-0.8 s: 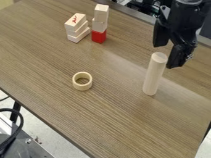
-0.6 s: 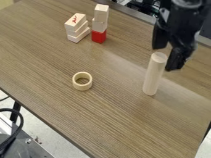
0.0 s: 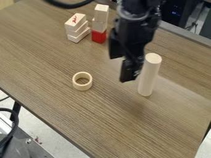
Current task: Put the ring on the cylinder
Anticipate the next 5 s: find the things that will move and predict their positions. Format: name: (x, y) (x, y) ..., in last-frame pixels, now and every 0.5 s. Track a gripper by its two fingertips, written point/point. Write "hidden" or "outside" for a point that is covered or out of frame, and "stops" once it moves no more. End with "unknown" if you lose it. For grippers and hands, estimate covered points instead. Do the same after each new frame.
wooden ring: (82, 81) (82, 81) (82, 81) (82, 81) (82, 81) (82, 81) (82, 81) (84, 78) (86, 72) (104, 58) (134, 38)
black robot gripper: (116, 57)/(126, 80) (94, 61)/(106, 83) (83, 63)/(98, 81) (72, 65)/(90, 80) (71, 66)/(90, 79) (71, 69)/(90, 81) (70, 72)/(89, 84) (73, 71)/(91, 82) (78, 67)/(94, 78) (97, 53)/(113, 65) (127, 34)/(143, 47)

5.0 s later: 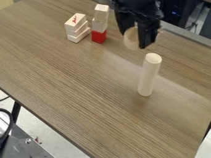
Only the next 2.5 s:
wooden ring: (134, 38) (153, 48) (156, 52) (156, 53) (155, 53) (154, 54)
black robot gripper: (127, 34)/(143, 47) (146, 43)/(162, 56) (149, 47)/(165, 60) (148, 48)/(164, 61) stops

